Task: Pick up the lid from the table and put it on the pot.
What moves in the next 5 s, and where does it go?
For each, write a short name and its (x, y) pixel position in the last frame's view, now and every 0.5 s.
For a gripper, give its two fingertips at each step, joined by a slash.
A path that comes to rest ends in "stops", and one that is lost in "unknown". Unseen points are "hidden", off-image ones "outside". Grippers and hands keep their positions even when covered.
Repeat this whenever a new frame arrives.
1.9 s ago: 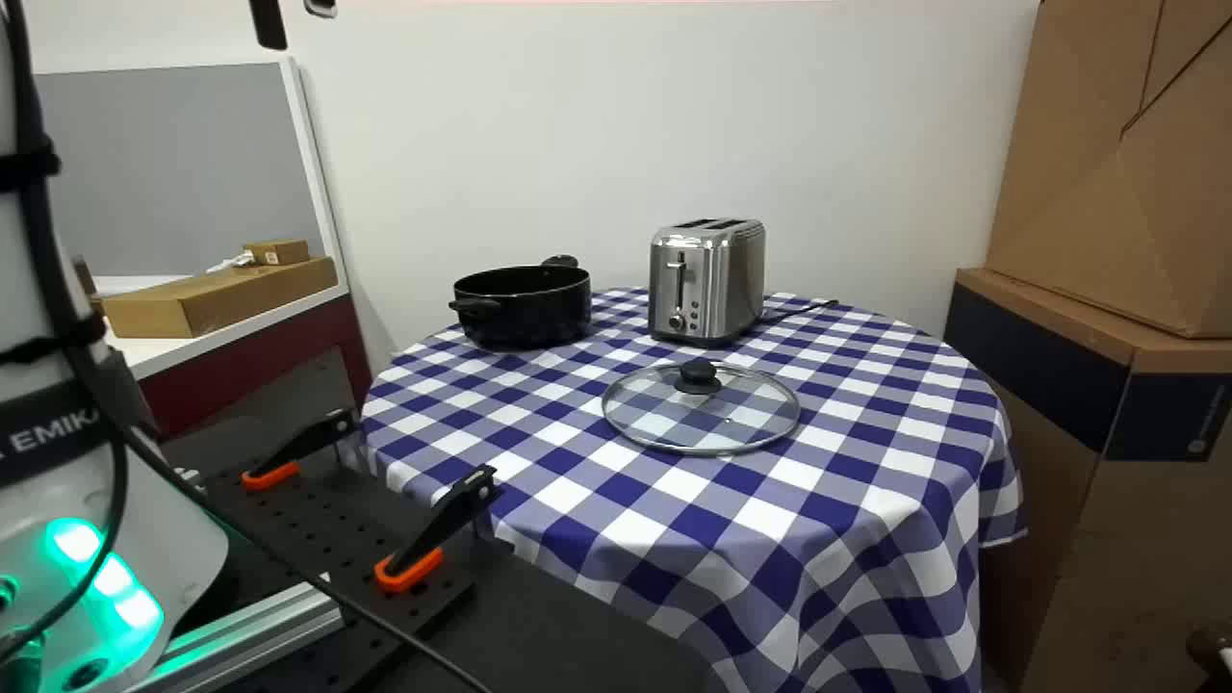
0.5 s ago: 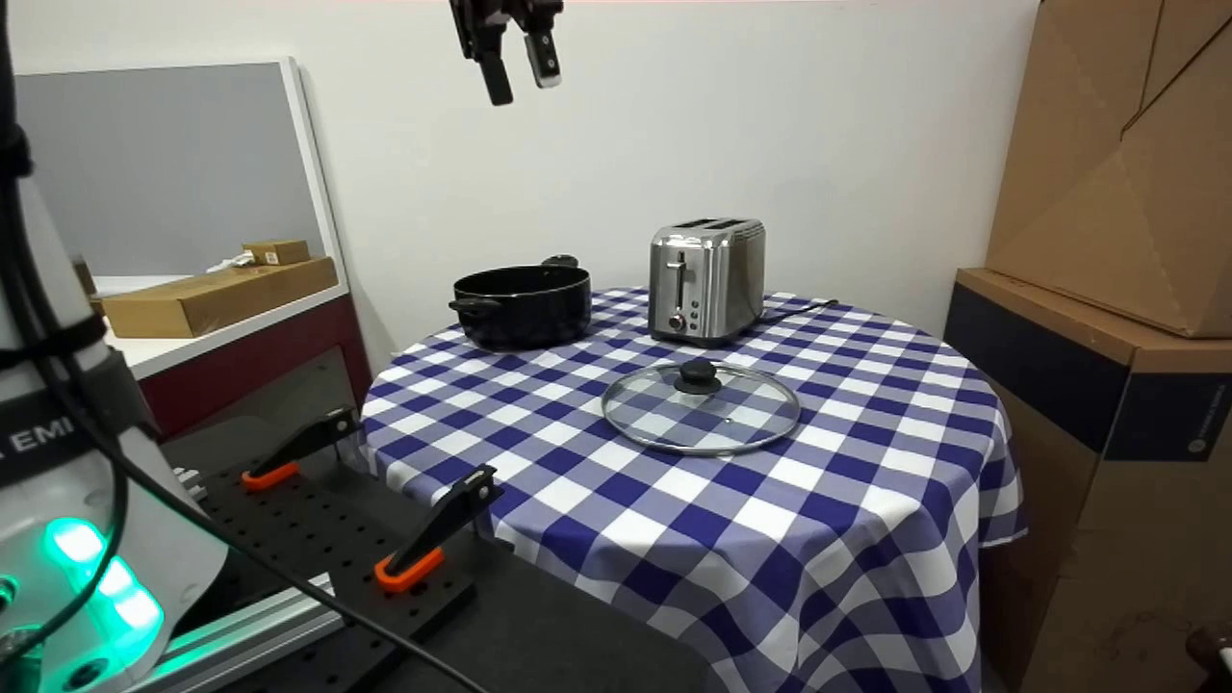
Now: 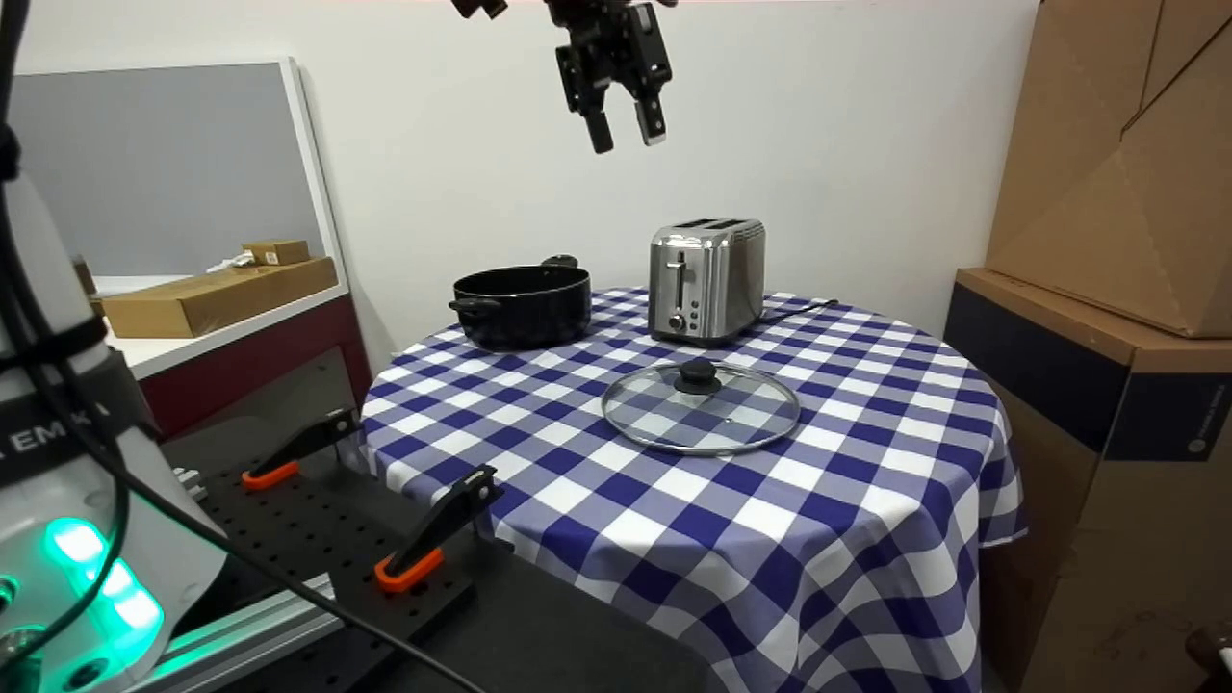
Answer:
glass lid with black knob: (701, 406) (701, 406) (701, 406) (701, 406) (701, 406) (702, 406) (698, 402) (666, 369) (628, 309) (583, 227) (554, 177)
gripper: (655, 144)/(607, 153) (719, 204)/(670, 208) (729, 261)/(683, 259) (728, 309)/(683, 305) (723, 348)/(679, 343) (720, 385)/(684, 377) (713, 381)/(690, 377) (692, 361)/(666, 359) (644, 290)/(616, 292) (593, 193)/(566, 198) (566, 148)/(538, 153)

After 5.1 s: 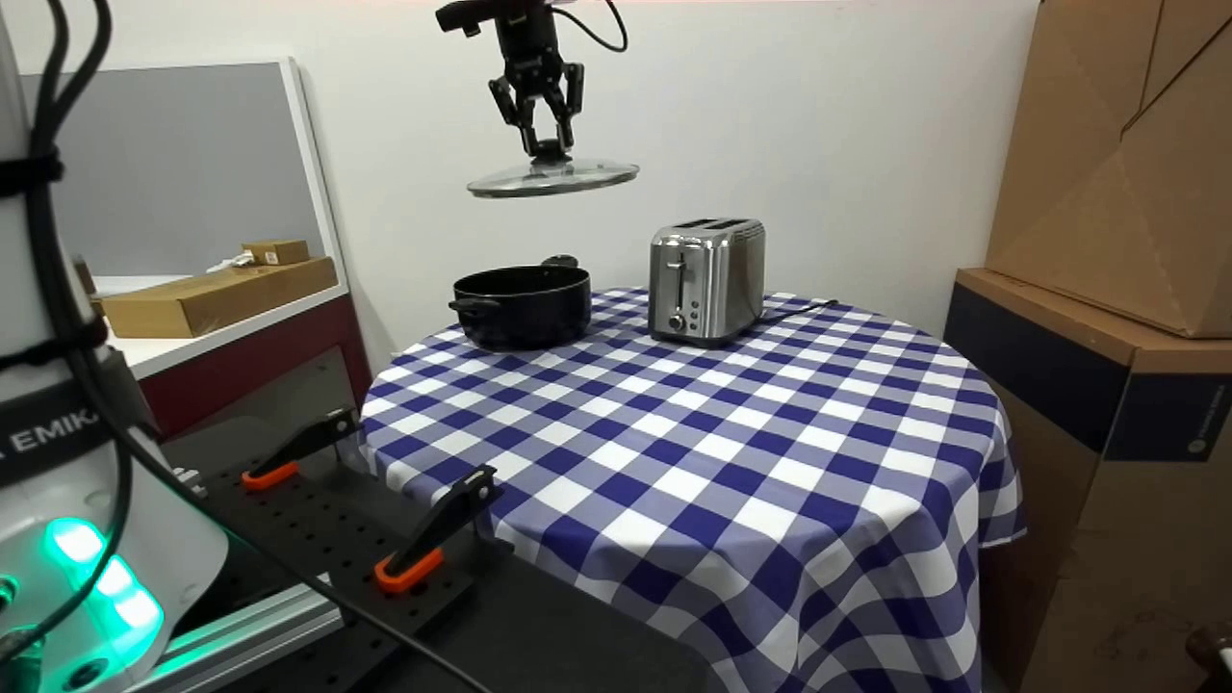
glass lid with black knob: (552, 175) (535, 195) (506, 210) (507, 212) (508, 214) (509, 225) (512, 247) (513, 255) (514, 263) (516, 269) (519, 273)
gripper: (567, 153)/(538, 157) (552, 175)/(523, 179) (524, 190)/(495, 194) (523, 202)/(493, 206) (525, 193)/(496, 197) (525, 205)/(496, 209) (531, 231)/(503, 235) (539, 249)/(512, 253) (529, 244)/(502, 248) (530, 253)/(503, 257) (534, 254)/(508, 258)

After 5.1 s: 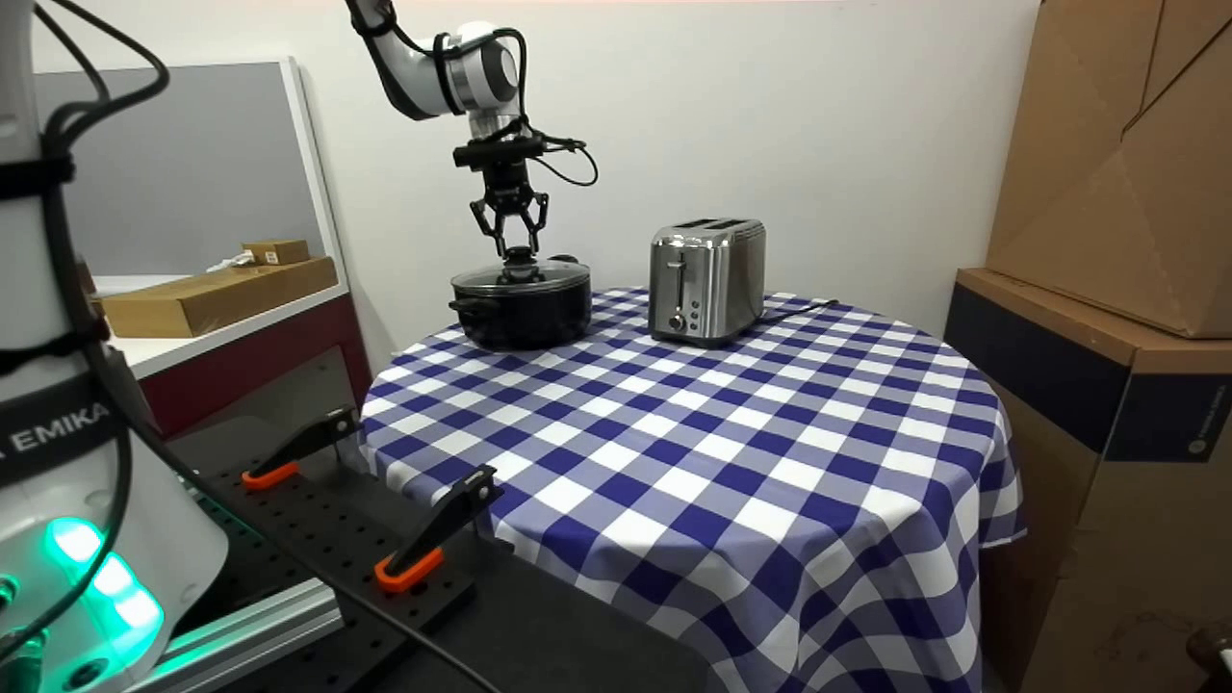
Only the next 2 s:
gripper: (534, 255)/(508, 259) (536, 257)/(510, 261) (540, 255)/(508, 259) (548, 234)/(503, 239) (561, 198)/(519, 203)

